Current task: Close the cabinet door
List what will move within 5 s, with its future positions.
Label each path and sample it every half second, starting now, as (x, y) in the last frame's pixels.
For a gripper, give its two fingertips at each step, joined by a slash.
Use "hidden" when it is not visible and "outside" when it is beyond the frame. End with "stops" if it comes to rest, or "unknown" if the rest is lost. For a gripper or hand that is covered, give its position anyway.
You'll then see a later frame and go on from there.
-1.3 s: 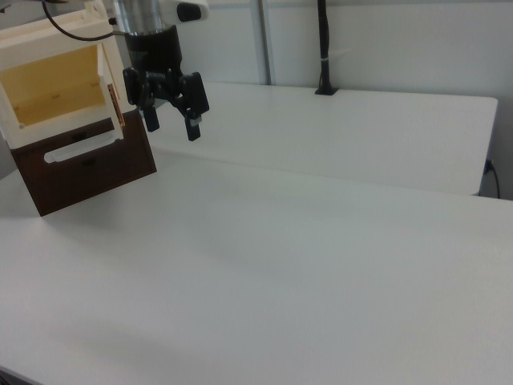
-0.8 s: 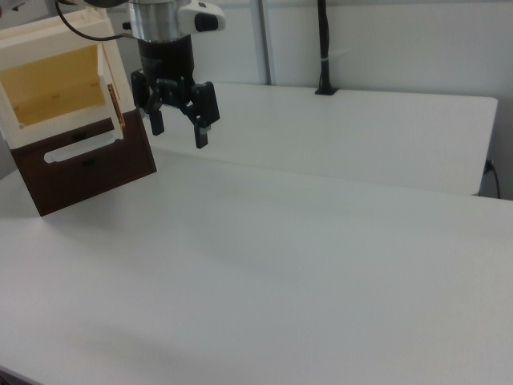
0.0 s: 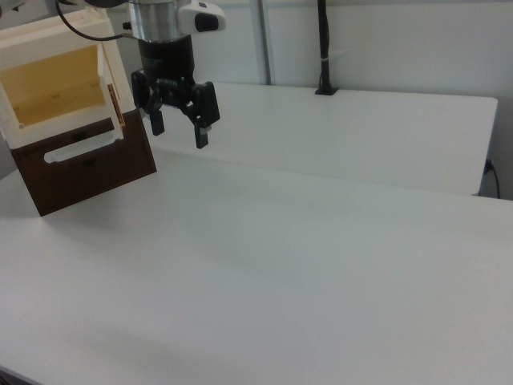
cream cabinet door with orange handle: (111, 89) (111, 89) (111, 89) (111, 89) (111, 89) (111, 89) (110, 89) (108, 89) (106, 90) (78, 92) (70, 90)
gripper: (202, 146)/(162, 135) (198, 148)/(166, 139) (190, 149)/(175, 145) (189, 146)/(178, 144) (173, 141)/(160, 140) (159, 124)/(148, 124) (148, 104)/(143, 105) (131, 85)/(130, 85) (113, 80)/(112, 80) (69, 83)/(68, 83) (43, 98)/(41, 98)

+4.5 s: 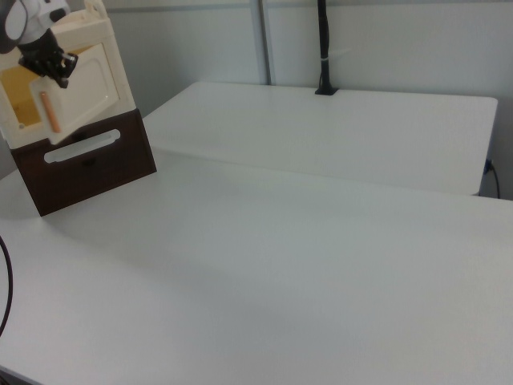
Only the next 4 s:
cream cabinet door with orange handle: (77, 92) (70, 90) (63, 88) stops
gripper: (68, 84)/(67, 84) (43, 97)/(41, 97) (27, 103)/(22, 104) (31, 101)/(20, 101) (66, 113)/(33, 115) (105, 119)/(67, 118) (177, 128)/(143, 121) (196, 136)/(163, 124) (196, 134)/(162, 122)

